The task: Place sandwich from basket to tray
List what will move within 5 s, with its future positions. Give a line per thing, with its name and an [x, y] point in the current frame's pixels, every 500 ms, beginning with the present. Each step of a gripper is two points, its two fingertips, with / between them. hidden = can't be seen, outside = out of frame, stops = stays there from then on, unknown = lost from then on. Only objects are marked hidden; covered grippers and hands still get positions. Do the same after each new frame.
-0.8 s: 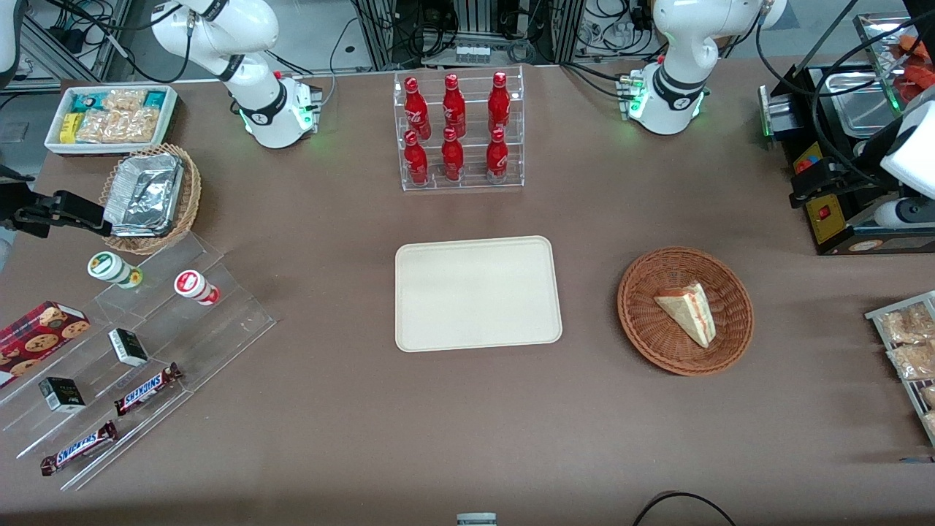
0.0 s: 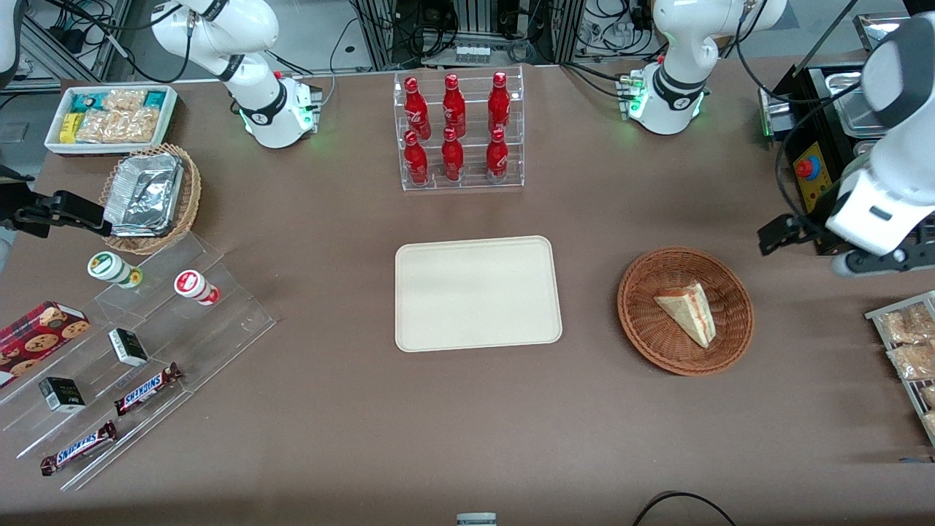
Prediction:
triangular sandwich: [690, 313] [690, 313] [690, 313] [690, 313] [690, 313] [692, 311] [703, 304] [625, 293] [556, 291] [501, 293] [479, 294]
gripper: [763, 252]/[818, 245] [708, 293]/[748, 275] [696, 298]/[730, 279] [682, 303]/[714, 283] [676, 308]/[706, 289] [678, 311]/[696, 299] [699, 301]/[707, 295] [628, 274]/[637, 270] [521, 267]/[529, 265] [476, 276]/[484, 276] [477, 283]/[484, 283]

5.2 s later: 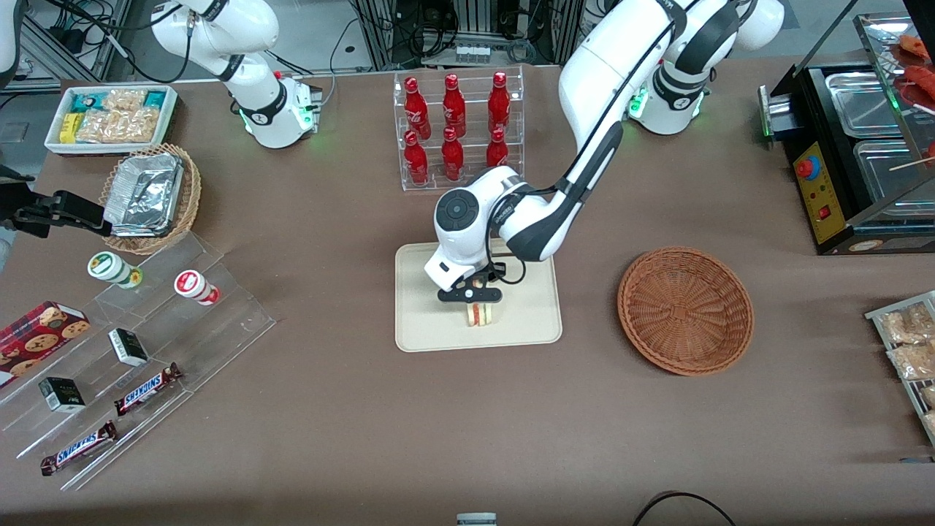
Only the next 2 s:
gripper: [475, 284]/[482, 283] [456, 285]/[489, 284] [477, 285]/[522, 276] [597, 271]/[647, 254] [720, 238]/[777, 226]

